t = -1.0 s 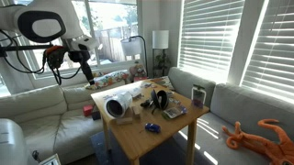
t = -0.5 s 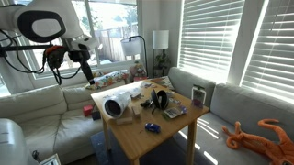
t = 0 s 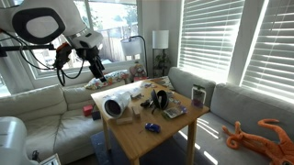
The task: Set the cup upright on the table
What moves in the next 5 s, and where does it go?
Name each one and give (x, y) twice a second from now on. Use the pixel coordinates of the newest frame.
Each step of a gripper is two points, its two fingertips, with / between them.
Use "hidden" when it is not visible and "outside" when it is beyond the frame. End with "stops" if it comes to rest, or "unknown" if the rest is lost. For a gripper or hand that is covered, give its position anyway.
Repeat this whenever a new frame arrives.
gripper: (105, 81)/(103, 70) (103, 94)/(107, 81) (105, 99)/(110, 84) (111, 100)/(115, 85) (112, 103)/(117, 88) (111, 102)/(116, 87) (111, 102)/(116, 87) (108, 110)/(115, 95) (114, 108)/(119, 94) (118, 108)/(123, 93) (121, 102)/(123, 94)

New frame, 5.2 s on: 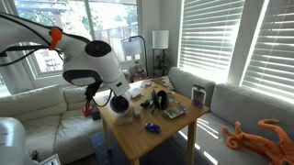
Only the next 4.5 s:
translucent white plastic cup: (120, 103) (118, 93) (116, 90) (119, 88) (132, 84) (137, 82) (142, 79) (147, 77) (149, 77) (149, 80)
gripper: (122, 99)/(123, 93) (119, 90)/(119, 89) (117, 88)/(117, 87) (118, 83)/(118, 83) (130, 81)/(130, 80) (138, 80)/(138, 80) (134, 75)/(134, 75) (144, 76)/(144, 76) stops

